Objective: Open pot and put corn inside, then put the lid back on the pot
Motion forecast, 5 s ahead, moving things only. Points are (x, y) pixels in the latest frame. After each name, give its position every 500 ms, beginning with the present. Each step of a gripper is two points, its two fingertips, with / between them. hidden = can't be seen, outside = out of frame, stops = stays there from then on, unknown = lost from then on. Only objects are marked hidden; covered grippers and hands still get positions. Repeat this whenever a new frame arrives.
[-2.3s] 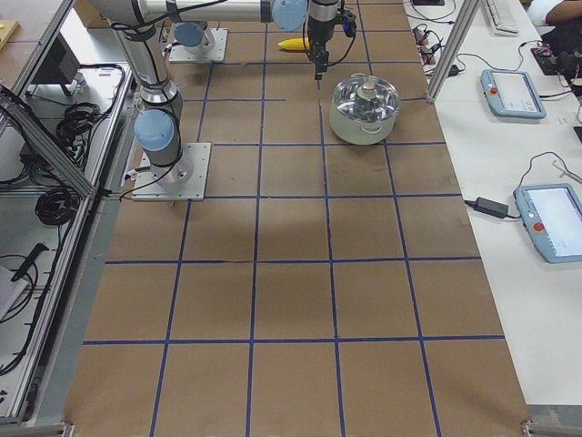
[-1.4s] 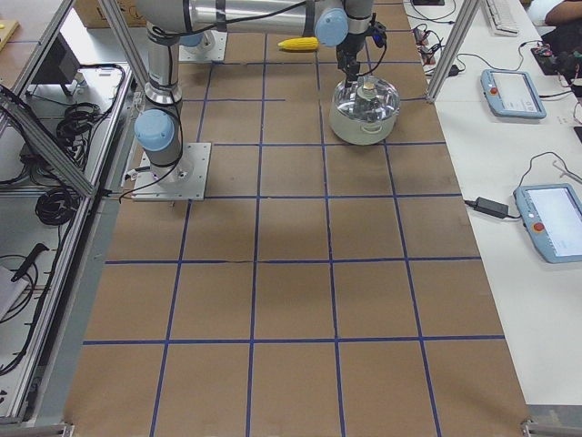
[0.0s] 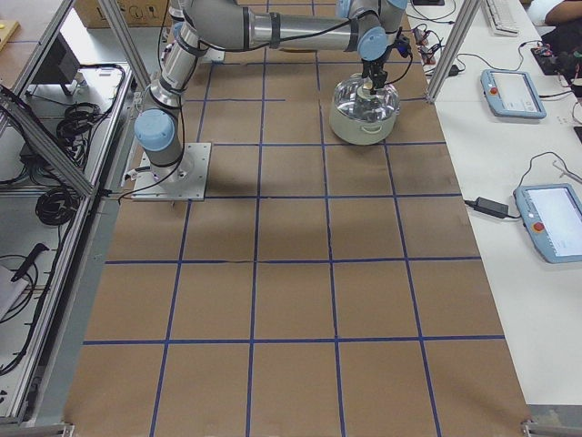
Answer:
glass pot lid: (366, 96) (366, 96) (364, 95) (352, 89) (340, 82) (332, 79) (329, 80) (323, 81) (318, 82) (312, 82) (312, 84)
yellow corn cob: hidden hidden (298, 44) (298, 44) (298, 44) (298, 44) (299, 43) (300, 42) (311, 41) (335, 40) (349, 57)
robot's left gripper: outside outside outside outside outside (307, 15)/(306, 25) (309, 34)/(307, 44) (308, 41)/(307, 48) (318, 39)/(318, 44) (341, 39)/(341, 43) (366, 50)/(367, 53)
robot's right gripper: (364, 79)/(372, 94) (364, 84)/(369, 95) (362, 80)/(367, 88) (349, 67)/(354, 77) (334, 63)/(339, 72) (329, 63)/(333, 72) (329, 64)/(334, 73) (327, 64)/(331, 74) (312, 67)/(316, 76) stops

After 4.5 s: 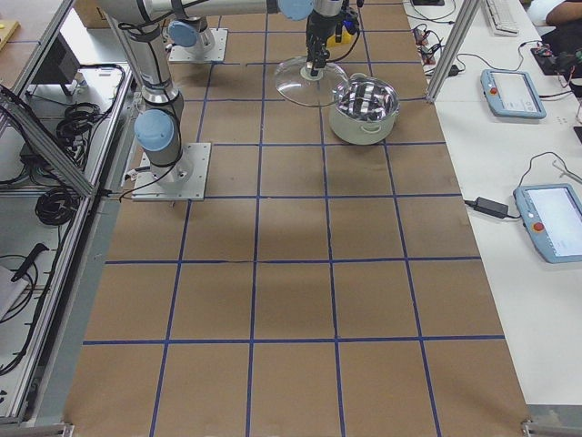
glass pot lid: (312, 82) (312, 84) (312, 85) (313, 86) (315, 86) (330, 85) (364, 84) (369, 90) (368, 91) stops
yellow corn cob: (334, 39) (348, 56) (363, 74) (366, 87) (367, 100) (367, 108) stops
robot's left gripper: (339, 39)/(339, 43) (365, 49)/(365, 52) (377, 69)/(378, 72) (375, 80)/(377, 86) (375, 59)/(377, 70) (362, 19)/(364, 31) outside outside outside stops
robot's right gripper: (309, 66)/(313, 76) (311, 67)/(315, 76) (311, 69)/(315, 79) (310, 71)/(314, 80) (310, 71)/(314, 80) (330, 71)/(335, 80) (361, 69)/(367, 78) (368, 76)/(374, 84) (366, 80)/(371, 88) stops

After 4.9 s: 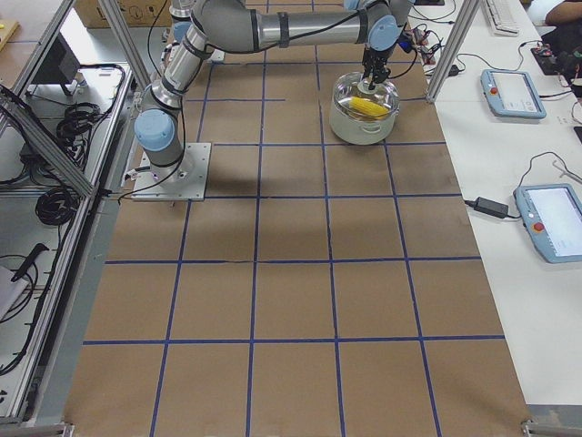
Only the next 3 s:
robot's right gripper: (365, 81)/(371, 90) (365, 83)/(370, 91) (366, 83)/(371, 91) (367, 81)/(374, 91) (358, 71)/(366, 82) (326, 57)/(332, 67) (310, 59)/(317, 72)

